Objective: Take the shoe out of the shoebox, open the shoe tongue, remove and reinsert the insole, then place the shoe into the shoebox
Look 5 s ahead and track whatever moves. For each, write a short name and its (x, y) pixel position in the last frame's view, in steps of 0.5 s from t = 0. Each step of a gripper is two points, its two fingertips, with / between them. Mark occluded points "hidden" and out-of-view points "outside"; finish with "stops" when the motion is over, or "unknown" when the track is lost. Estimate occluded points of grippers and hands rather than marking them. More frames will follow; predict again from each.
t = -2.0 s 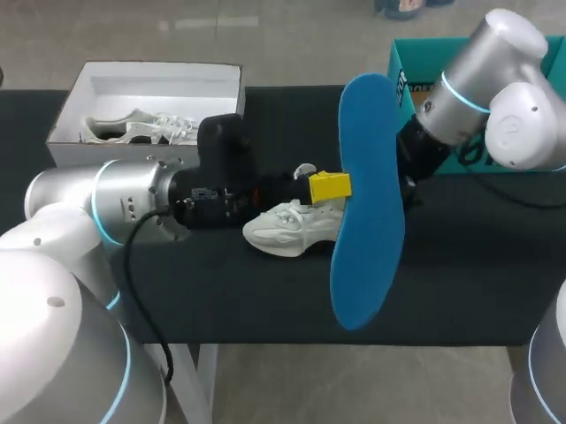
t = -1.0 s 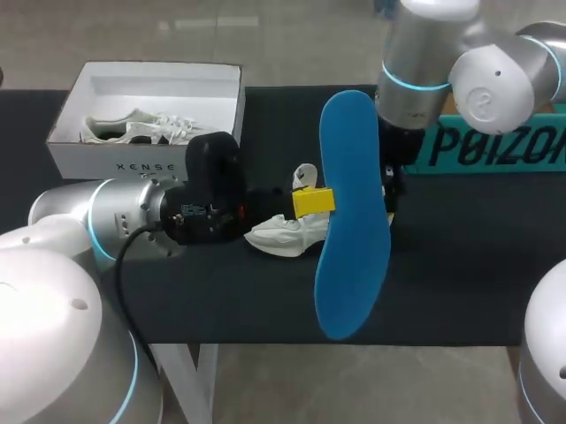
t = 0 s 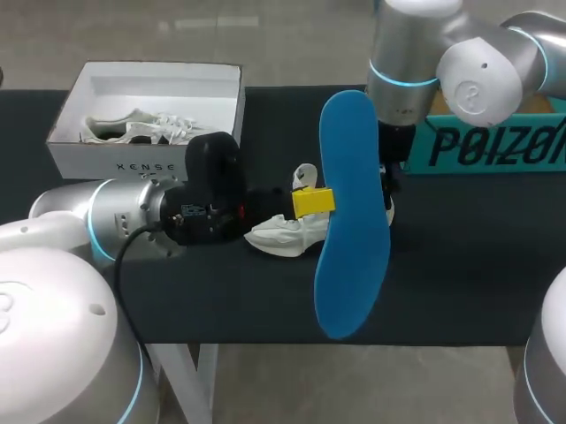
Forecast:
white sneaker: (321, 218) (321, 218) (321, 218) (321, 218) (321, 218) (321, 219) (323, 216) (326, 206) (331, 189) (332, 183) (333, 185)
robot's right gripper: (378, 213)/(374, 179) (378, 213)/(374, 179) (378, 213)/(374, 179) (372, 207)/(369, 172) (343, 204)/(342, 169) (334, 213)/(333, 188) (336, 196)/(336, 194) (346, 196)/(346, 195) (349, 183)/(350, 182) (342, 177)/(344, 177) (340, 183)/(342, 183)

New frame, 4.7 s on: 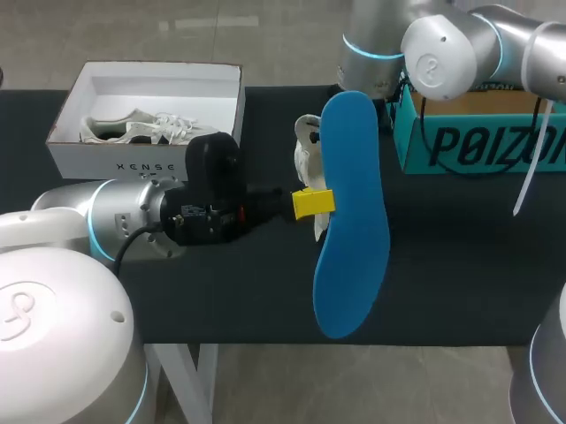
white sneaker: (333, 181) (333, 187) (331, 194) stops
blue and black insole: (353, 215) (353, 215) (353, 215) (353, 215) (353, 215) (353, 215) (352, 215) (336, 197) (346, 177) (341, 155) (333, 136)
robot's left gripper: (333, 199)/(332, 199) (333, 199)/(332, 199) (333, 199)/(332, 199) (333, 199)/(332, 199) (333, 199)/(332, 199) (333, 199)/(332, 199) (333, 199)/(332, 199) (318, 194)/(318, 194) (325, 178)/(325, 179) (321, 157)/(320, 158) (306, 128)/(305, 128)
robot's right gripper: (339, 176)/(341, 176) (340, 185)/(342, 184) (332, 189)/(344, 189) (335, 170)/(368, 174) (334, 134)/(364, 151) (374, 62)/(389, 102) (397, 45)/(400, 89) (397, 43)/(401, 88) (398, 45)/(400, 90) stops

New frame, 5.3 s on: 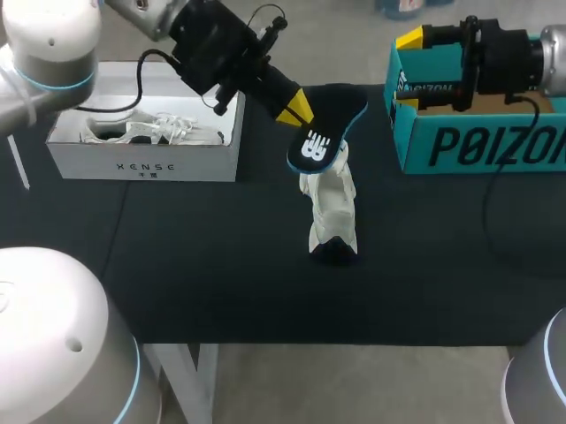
blue and black insole: (328, 124) (349, 107) (364, 101) (370, 104) (373, 106) (373, 109) (372, 115) (362, 121) (353, 126) stops
robot's left gripper: (308, 122)/(307, 122) (327, 111)/(327, 111) (355, 109)/(354, 109) (355, 116)/(355, 116) (362, 113)/(361, 113) (357, 117)/(352, 120) (356, 96)/(313, 114) (373, 69)/(317, 84) (383, 51)/(324, 57) stops
robot's right gripper: (395, 47)/(395, 93) (380, 42)/(380, 87) (374, 46)/(374, 91) (376, 51)/(375, 86) (372, 64)/(371, 85) (370, 78)/(369, 81) (367, 89)/(367, 91) (356, 94)/(356, 97) (350, 100)/(350, 103) stops

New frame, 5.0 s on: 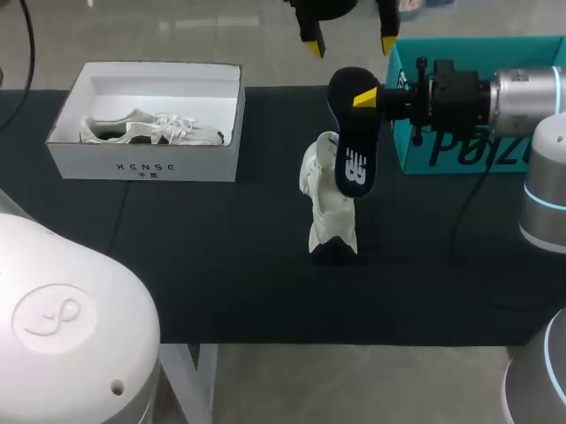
blue and black insole: (356, 130) (358, 127) (363, 122) (368, 116) (369, 109) (371, 98) (370, 96) (367, 97) (363, 100) (352, 99) (344, 104)
robot's left gripper: (382, 51)/(324, 55) (387, 47)/(329, 55) (376, 24)/(322, 48) (356, 21)/(315, 62) (354, 10)/(325, 52) (352, 37)/(334, 81) (358, 54)/(352, 79) (358, 69)/(357, 73) (353, 73)/(352, 75) (338, 72)/(337, 74) (330, 73)/(330, 76)
robot's right gripper: (353, 103)/(354, 105) (355, 102)/(355, 105) (362, 93)/(362, 96) (367, 92)/(367, 94) (369, 78)/(368, 80) (373, 64)/(373, 67) (366, 67)/(365, 70) (363, 68)/(362, 71) (374, 70)/(373, 89) (394, 56)/(399, 101) (445, 89)/(462, 122)

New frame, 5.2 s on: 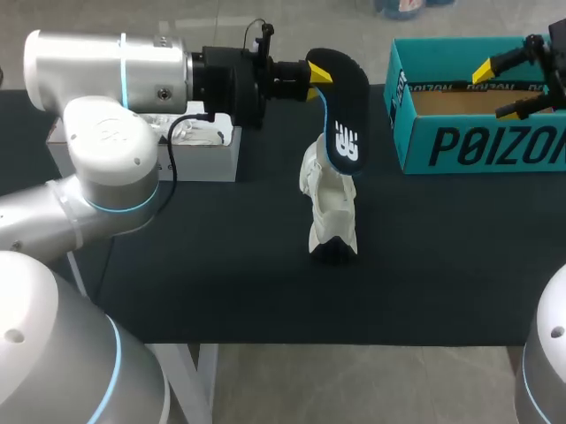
blue and black insole: (342, 108) (337, 121) (341, 127) (344, 141) (344, 170) (343, 198) (340, 208) (337, 217) (335, 210) (334, 204) (335, 200)
robot's left gripper: (329, 83)/(329, 85) (324, 95)/(324, 97) (326, 95)/(326, 97) (339, 124)/(338, 127) (344, 169)/(343, 171) (334, 190)/(333, 192) (339, 193)/(338, 195) (333, 210)/(332, 212) (331, 206)/(330, 208) (328, 199)/(327, 201) (326, 194)/(325, 196)
robot's right gripper: (474, 81)/(494, 113) (500, 78)/(520, 106) stops

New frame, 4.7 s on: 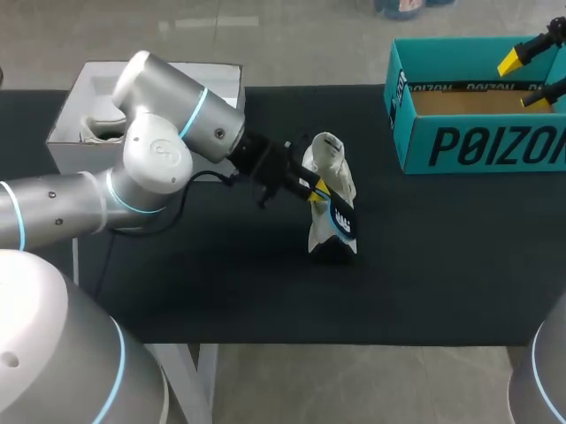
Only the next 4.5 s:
blue and black insole: (334, 202) (335, 198) (333, 200) (334, 196) (334, 194) stops
robot's left gripper: (327, 197)/(326, 199) (330, 191)/(328, 194) (334, 194)/(329, 201) (329, 198)/(328, 200) (331, 192)/(330, 193) (338, 197)/(332, 206) (331, 203)/(329, 204) (340, 193)/(331, 204) (335, 204)/(333, 206) (332, 200)/(331, 202)

